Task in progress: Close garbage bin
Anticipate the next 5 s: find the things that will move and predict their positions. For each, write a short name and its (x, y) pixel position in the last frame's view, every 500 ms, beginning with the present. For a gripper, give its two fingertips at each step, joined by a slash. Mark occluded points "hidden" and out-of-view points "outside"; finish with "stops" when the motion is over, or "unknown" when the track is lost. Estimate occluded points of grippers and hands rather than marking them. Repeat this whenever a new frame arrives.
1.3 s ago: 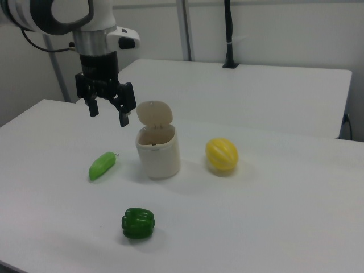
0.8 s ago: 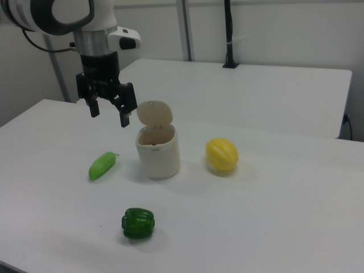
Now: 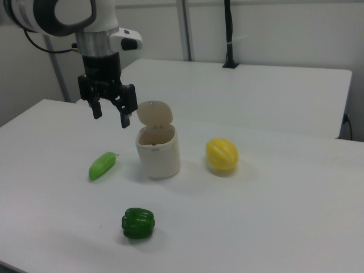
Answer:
beige garbage bin lid: (155, 114) (155, 114) (155, 114) (155, 114) (155, 114) (155, 114) (155, 114) (155, 116) (155, 122) (155, 129) (155, 133)
gripper: (127, 125)/(100, 117) (117, 124)/(112, 123) (124, 110)/(123, 110) (143, 99)/(142, 99) (145, 113)/(145, 113) (146, 109)/(146, 109) (148, 93)/(148, 93) (155, 92)/(155, 92) (154, 104)/(153, 104) (152, 125)/(152, 125) (155, 140)/(155, 140)

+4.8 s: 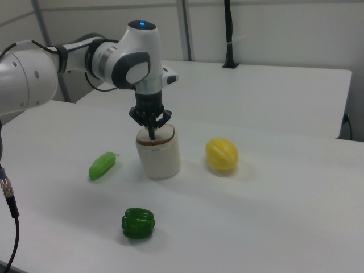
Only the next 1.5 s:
gripper: (153, 135)/(153, 135) (155, 140)/(155, 140) (154, 123)/(153, 123) (136, 116)/(129, 113)

